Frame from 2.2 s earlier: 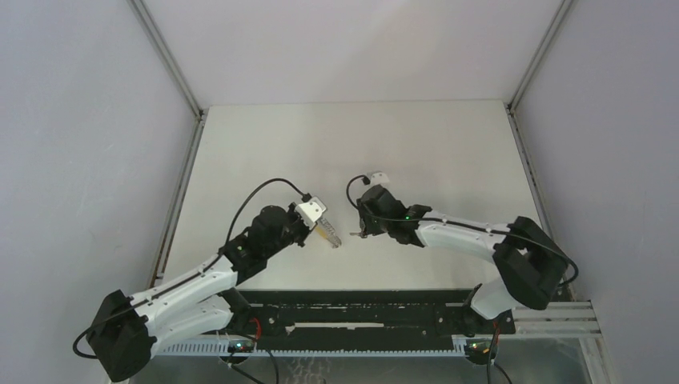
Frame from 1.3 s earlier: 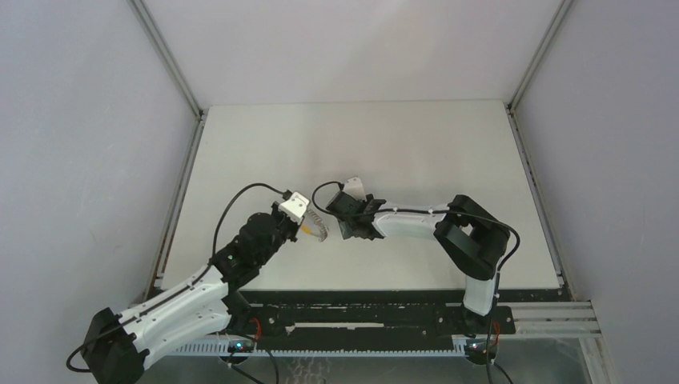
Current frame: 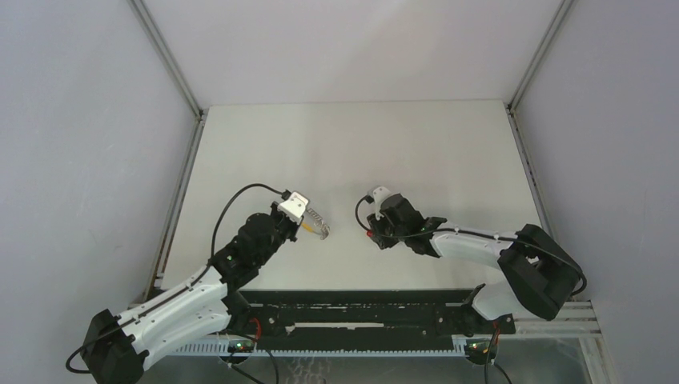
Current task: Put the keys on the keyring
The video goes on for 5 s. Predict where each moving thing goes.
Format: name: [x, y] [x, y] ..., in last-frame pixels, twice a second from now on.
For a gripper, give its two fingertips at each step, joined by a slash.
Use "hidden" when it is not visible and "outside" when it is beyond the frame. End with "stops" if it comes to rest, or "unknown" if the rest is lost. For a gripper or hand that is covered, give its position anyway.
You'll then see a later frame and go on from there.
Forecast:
large metal keyring with yellow handle: [314, 222] [315, 222] [315, 222] [315, 222] [315, 222] [315, 222] [315, 222] [321, 226] [330, 235] [340, 251] [322, 234]
key with red tag: [371, 234] [371, 234] [370, 234] [369, 234] hidden hidden hidden hidden [366, 232] [357, 240] [374, 252]
robot's left gripper: [302, 207]/[302, 207] [303, 208]/[303, 208] [303, 208]/[303, 208] [303, 208]/[303, 208] [303, 208]/[303, 208] [303, 208]/[303, 208] [303, 208]/[303, 208] [306, 209]/[306, 209] [327, 224]/[327, 224] [339, 239]/[339, 239] [319, 216]/[319, 216]
robot's right gripper: [373, 237]/[379, 233] [371, 236]/[375, 233] [370, 238]/[373, 235] [369, 238]/[371, 235] [368, 238]/[371, 235] [368, 237]/[370, 235] [367, 236]/[368, 235] [368, 233]/[368, 232] [364, 227]/[364, 227] [365, 235]/[365, 234] [378, 246]/[378, 246]

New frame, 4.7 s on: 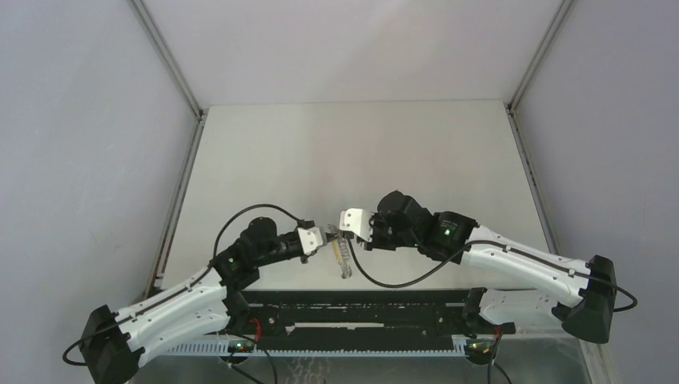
large metal keyring with yellow handle: [341, 251] [308, 221] [292, 215] [290, 213] [290, 214] stops
key with red tag: [356, 240] [387, 261] [387, 262] [387, 255] [396, 252] [402, 250] [393, 249] [384, 248] [382, 247] stops
robot's left gripper: [336, 236]/[336, 236] [303, 210]/[303, 210] [284, 204]/[284, 204] [281, 203]/[281, 203] [282, 203]/[282, 203] [282, 203]/[282, 203] [282, 203]/[282, 203] [282, 203]/[282, 203] [284, 203]/[284, 203] stops
robot's right gripper: [366, 234]/[366, 233] [391, 255]/[391, 255] [391, 258]/[391, 258] [387, 249]/[387, 248] [411, 239]/[411, 238] [401, 242]/[401, 241] [380, 238]/[381, 237] [372, 240]/[373, 233] [379, 237]/[382, 229] [380, 238]/[383, 233] [377, 237]/[378, 235]

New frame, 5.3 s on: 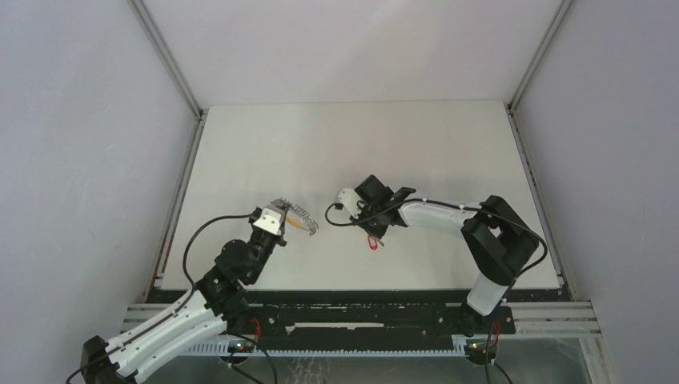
large metal keyring with yellow handle: [295, 216] [295, 216] [294, 216] [294, 215] [295, 215] [295, 215] [296, 216] [302, 222] [320, 238] [338, 254] [344, 260]
key with red tag: [375, 242] [373, 242] [372, 242] [370, 242] [370, 243] [370, 243] [370, 243] [367, 243] [358, 243] [349, 243] hidden
robot's left gripper: [288, 205]/[288, 205] [287, 204]/[287, 204] [287, 204]/[287, 204] [287, 204]/[287, 204] [287, 204]/[287, 204] [287, 204]/[287, 204] [287, 204]/[287, 204] [293, 206]/[293, 206] [324, 228]/[324, 228] [340, 242]/[340, 242] [343, 244]/[343, 244]
robot's right gripper: [370, 233]/[370, 232] [367, 238]/[370, 233] [369, 235]/[373, 228] [367, 233]/[370, 229] [368, 235]/[370, 231] [367, 234]/[369, 231] [367, 233]/[368, 232] [368, 235]/[369, 235] [363, 227]/[363, 226] [359, 239]/[359, 239] [358, 244]/[358, 243]

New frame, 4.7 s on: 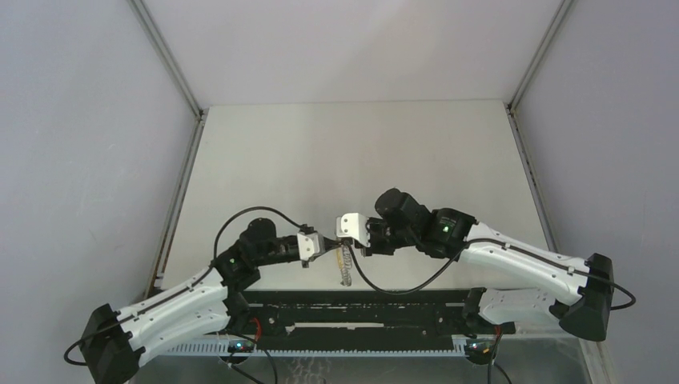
large metal keyring with yellow handle: [344, 260] [345, 260] [346, 259] [345, 258] [345, 258] [335, 246] [302, 222] [293, 216] stops
key with red tag: [346, 243] hidden hidden hidden hidden hidden [387, 247] [384, 248] [377, 246] stops
robot's left gripper: [342, 244]/[342, 244] [344, 244]/[344, 244] [344, 243]/[344, 243] [344, 243]/[344, 243] [344, 243]/[344, 243] [335, 229]/[335, 229] [294, 207]/[294, 207] [287, 203]/[287, 203] stops
robot's right gripper: [360, 244]/[360, 243] [356, 243]/[356, 242] [352, 242]/[352, 241] [350, 242]/[350, 242] [350, 242]/[349, 242] [358, 242]/[358, 241] [385, 239]/[386, 239] [392, 247]/[392, 246] [383, 242]/[384, 241] [379, 239]/[382, 232] [382, 243]/[387, 237]

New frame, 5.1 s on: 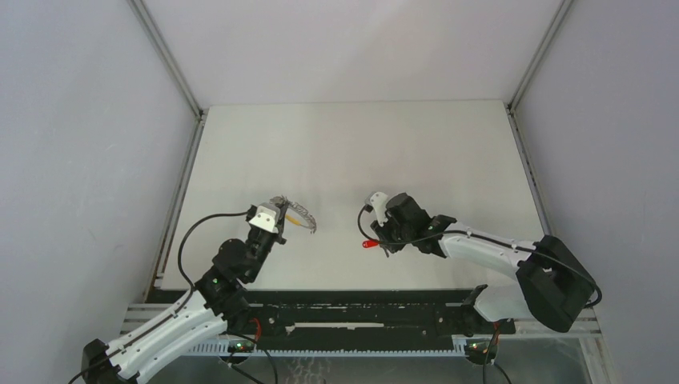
robot's right gripper: [382, 241]/[386, 236] [376, 238]/[379, 235] [377, 238]/[381, 234] [377, 240]/[380, 237] [379, 242]/[381, 240] [381, 242]/[381, 241] [371, 235]/[371, 235] [391, 245]/[391, 245] [390, 251]/[391, 250] [379, 247]/[380, 245] [382, 248]/[385, 243]

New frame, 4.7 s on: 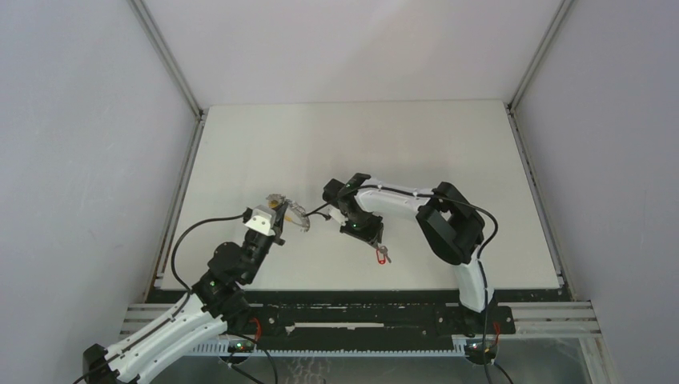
large metal keyring with yellow handle: [290, 212] [292, 213] [294, 214] [295, 214] [296, 215] [296, 215] [296, 215] [296, 215] [298, 217] [316, 234] [333, 250]
key with red tag: [382, 255] [382, 255] [383, 255] [381, 256] [381, 256] [381, 256] [380, 256] [381, 257] [381, 255] [373, 243] [365, 233]
robot's left gripper: [286, 202]/[286, 202] [286, 202]/[286, 202] [287, 203]/[287, 203] [288, 203]/[288, 203] [289, 203]/[289, 203] [289, 203]/[289, 203] [289, 203]/[289, 203] [289, 203]/[289, 203] [290, 203]/[290, 203] [303, 210]/[303, 210] [330, 237]/[330, 237]
robot's right gripper: [377, 246]/[379, 242] [385, 255]/[389, 249] [381, 248]/[386, 243] [381, 247]/[386, 242] [379, 249]/[383, 244] [379, 250]/[383, 245] [377, 247]/[380, 243] [377, 249]/[379, 246] [376, 249]/[377, 248] [371, 238]/[371, 237] [363, 228]/[363, 228]

